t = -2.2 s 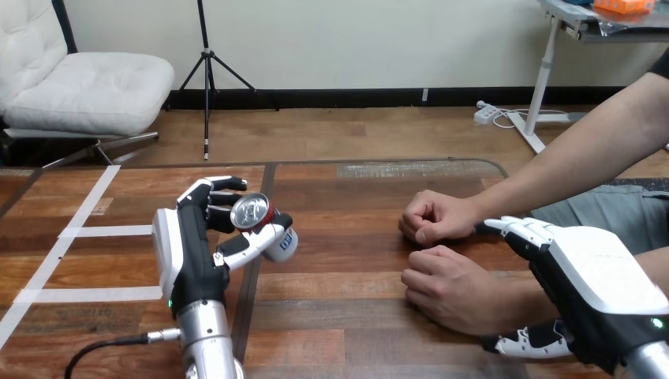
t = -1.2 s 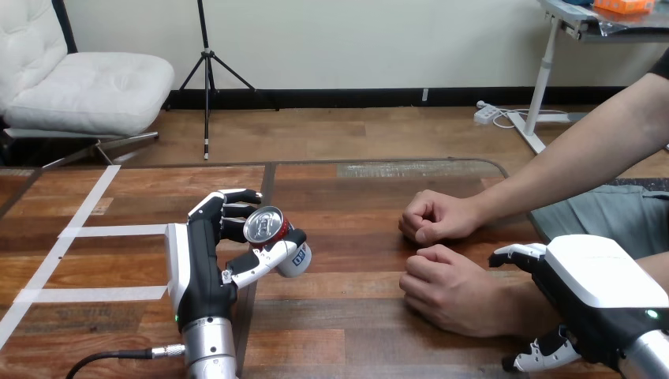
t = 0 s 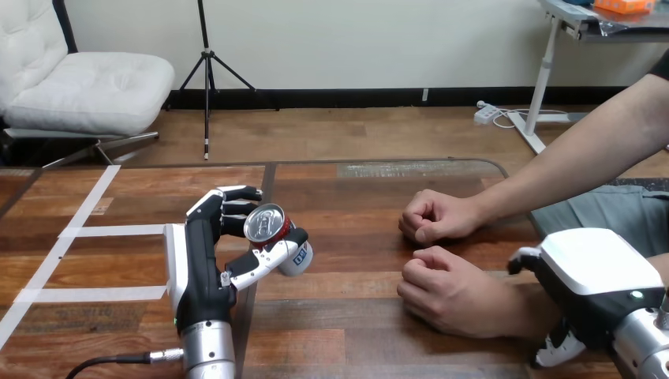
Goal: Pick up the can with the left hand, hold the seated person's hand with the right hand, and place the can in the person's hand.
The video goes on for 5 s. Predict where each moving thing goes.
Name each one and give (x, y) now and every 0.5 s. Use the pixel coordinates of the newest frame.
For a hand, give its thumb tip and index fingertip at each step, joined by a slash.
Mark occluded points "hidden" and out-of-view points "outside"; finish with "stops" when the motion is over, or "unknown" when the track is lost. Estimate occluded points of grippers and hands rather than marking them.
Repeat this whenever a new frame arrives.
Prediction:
right robot hand: (533, 362)/(511, 269) (540, 366)/(515, 274) (547, 369)/(519, 279) (544, 368)/(518, 280) (538, 362)/(515, 280) (526, 353)/(508, 280) (520, 348)/(503, 281) (512, 344)/(504, 285) (510, 343)/(505, 284) stops

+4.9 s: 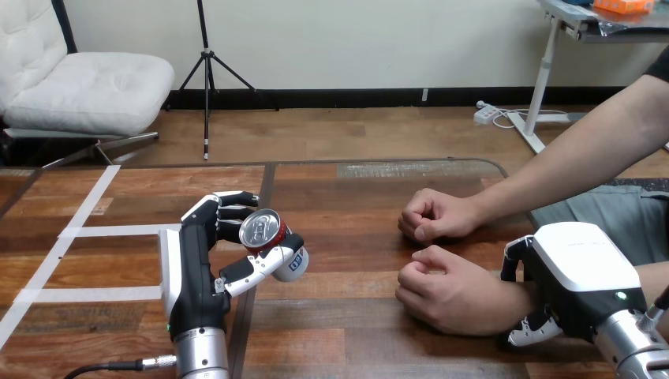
right robot hand: (507, 341)/(505, 283) (506, 338)/(504, 281) (504, 336)/(502, 279) (501, 334)/(501, 277) (499, 334)/(500, 276) (505, 338)/(499, 273) (508, 342)/(496, 262) (509, 338)/(494, 257) (508, 334)/(495, 257) (510, 332)/(497, 259) (512, 329)/(499, 261)
human hand on the left: (412, 255)/(424, 271) (412, 255)/(423, 270) (409, 255)/(420, 270) (406, 254)/(411, 267) (405, 252)/(392, 267) (406, 251)/(377, 272) (409, 247)/(372, 271) (409, 241)/(367, 273) (411, 236)/(366, 272) (412, 235)/(370, 268) (413, 233)/(374, 264)

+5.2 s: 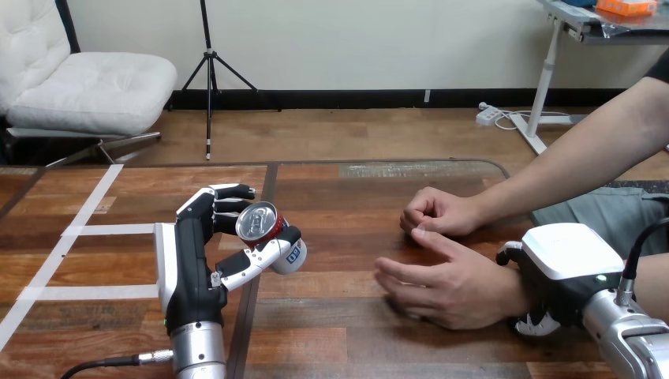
red and white drink can: (272, 238) (270, 237) (269, 237) (269, 237) (270, 237) (272, 237) (274, 238) (296, 231) (324, 223) (353, 211) (354, 212)
left robot hand: (297, 231)/(254, 194) (294, 231)/(252, 193) (293, 230)/(251, 193) (294, 230)/(251, 193) (295, 230)/(253, 193) (297, 231)/(256, 193) (299, 231)/(259, 193) (321, 226)/(280, 185) (348, 220)/(308, 175) (380, 214)/(342, 163) (381, 214)/(343, 164)
right robot hand: (512, 328)/(500, 262) (513, 326)/(504, 265) (513, 323)/(509, 267) (511, 321)/(509, 265) (509, 322)/(508, 265) (507, 325)/(506, 267) (505, 329)/(505, 269) (497, 327)/(497, 262) (485, 321)/(486, 252) (470, 310)/(469, 235) (465, 309)/(464, 233)
human hand on the left: (413, 232)/(375, 262) (411, 240)/(401, 260) (410, 244)/(418, 257) (409, 239)/(412, 252) (407, 239)/(403, 250) (404, 245)/(395, 256) (402, 251)/(386, 262) (391, 242)/(361, 277) (380, 225)/(333, 285) (370, 196)/(317, 257) (370, 194)/(319, 245)

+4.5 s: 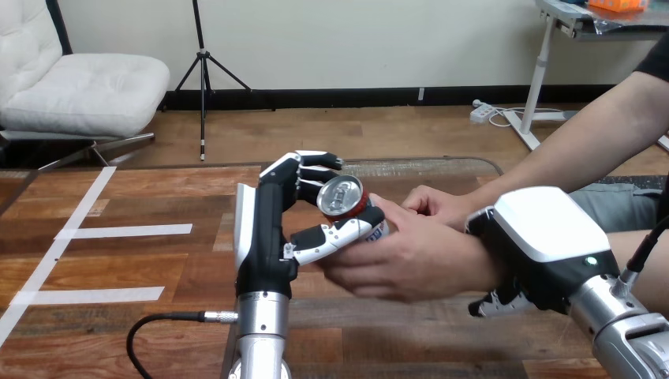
left robot hand: (380, 214)/(342, 163) (381, 214)/(343, 164) (382, 214)/(344, 164) (383, 215)/(345, 164) (384, 215)/(347, 164) (387, 215)/(349, 162) (392, 218)/(354, 157) (397, 221)/(359, 152) (405, 221)/(353, 141) (407, 219)/(340, 128) (402, 215)/(329, 122)
right robot hand: (470, 310)/(469, 235) (465, 309)/(464, 233) (460, 308)/(458, 232) (456, 307)/(453, 230) (456, 307)/(452, 231) (456, 308)/(451, 231) (458, 311)/(451, 230) (459, 313)/(450, 229) (460, 316)/(448, 228) (459, 318)/(445, 227) (458, 318)/(441, 226)
human hand on the left: (370, 196)/(317, 257) (370, 194)/(319, 245) (370, 193)/(322, 234) (370, 191)/(324, 225) (372, 190)/(325, 224) (374, 189)/(325, 223) (376, 189)/(327, 220) (378, 190)/(329, 218) stops

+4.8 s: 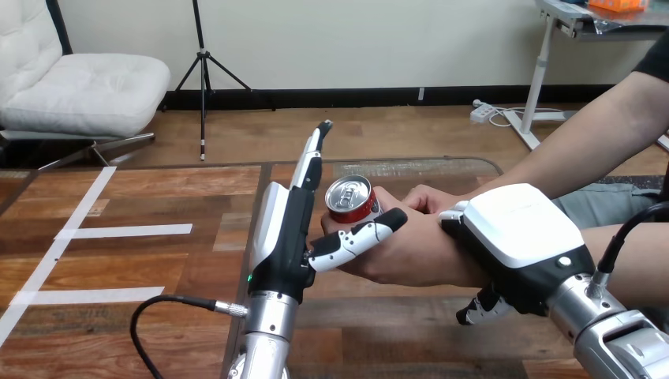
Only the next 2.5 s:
left robot hand: (402, 216)/(330, 122) (402, 215)/(327, 122) (401, 215)/(324, 121) (391, 217)/(321, 126) (380, 219)/(318, 130) (373, 220)/(316, 133)
right robot hand: (458, 318)/(442, 226) (459, 319)/(440, 225) (460, 319)/(438, 223) (444, 310)/(436, 207) (429, 302)/(434, 191) (419, 296)/(433, 181)

